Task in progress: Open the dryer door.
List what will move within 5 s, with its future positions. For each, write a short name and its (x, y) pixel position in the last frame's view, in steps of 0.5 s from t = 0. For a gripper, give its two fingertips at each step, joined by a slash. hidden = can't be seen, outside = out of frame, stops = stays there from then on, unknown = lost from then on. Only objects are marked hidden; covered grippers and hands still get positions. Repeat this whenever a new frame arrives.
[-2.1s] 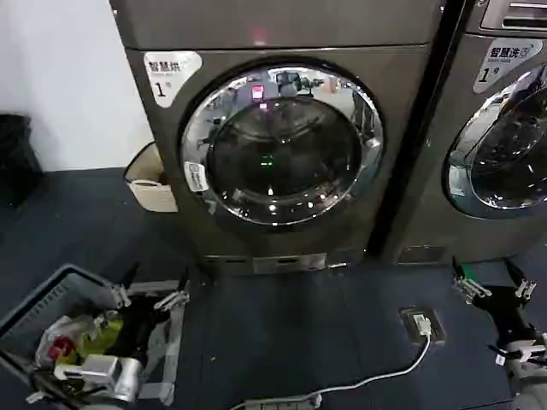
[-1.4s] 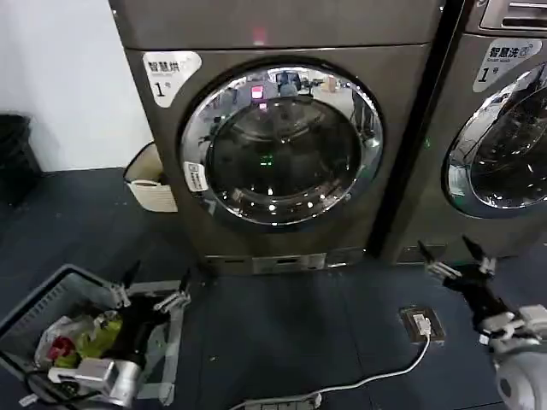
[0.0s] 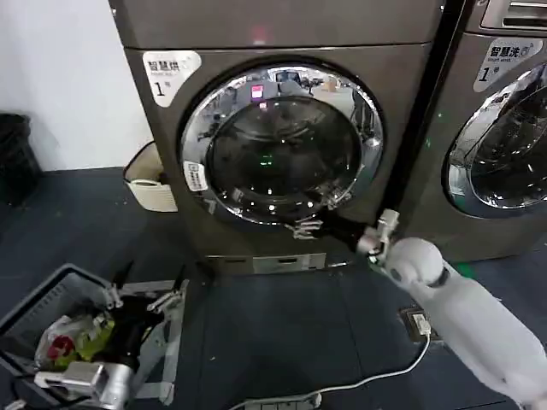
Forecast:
round chrome and glass dryer door: (282, 144) (282, 144) (282, 144) (282, 144) (282, 145) (281, 147) (280, 149) (282, 157) (284, 167) (291, 187) (320, 206)
left gripper: (132, 260)/(185, 265) (132, 260)/(184, 266) (132, 260)/(184, 266) (132, 259)/(184, 266) (129, 255)/(180, 262) (125, 250)/(175, 256) (121, 244)/(169, 250) (109, 224)/(156, 234) (105, 206)/(150, 220) (135, 196)/(175, 220) (196, 202)/(229, 235)
right gripper: (275, 220)/(303, 193) (248, 213)/(272, 189) (225, 206)/(250, 181) (205, 202)/(230, 177) (192, 204)/(217, 175) (184, 208)/(208, 173) (176, 213)/(199, 171) (188, 238)/(205, 191) (205, 268)/(214, 215) (238, 312)/(232, 250) (301, 350)/(289, 264)

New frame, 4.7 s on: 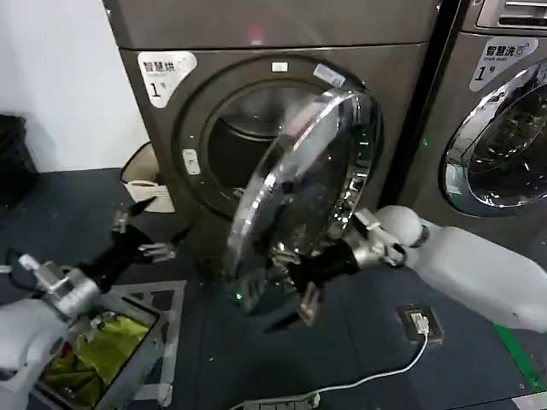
round chrome and glass dryer door: (303, 196) (332, 213) (356, 221) (387, 230) (437, 234) (461, 231) (468, 223) (472, 212) (477, 200) (479, 194) (479, 192)
left gripper: (157, 196)/(191, 226) (222, 205)/(255, 240) (276, 206)/(306, 246) (329, 206)/(355, 250) (366, 206)/(388, 257) (400, 209)/(420, 265) (413, 205)/(432, 260) (409, 195)/(427, 245) (405, 186)/(423, 230) (405, 183)/(424, 227) (408, 184)/(428, 232)
right gripper: (263, 331)/(253, 250) (327, 363)/(313, 273) (416, 303)/(413, 242) (500, 261)/(511, 222) outside outside outside outside outside outside outside

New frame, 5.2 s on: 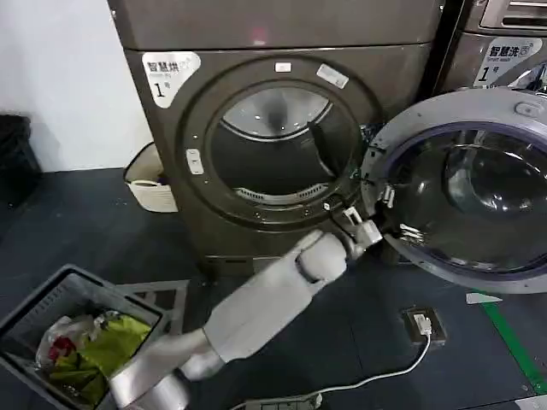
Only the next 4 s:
left gripper: (409, 184)/(430, 234) (446, 198)/(473, 250) (314, 234)/(339, 274) (191, 264)/(216, 293) (123, 284)/(150, 300) (99, 306)/(118, 320) (100, 312)/(116, 329) (107, 318)/(116, 328) (110, 321)/(115, 327)

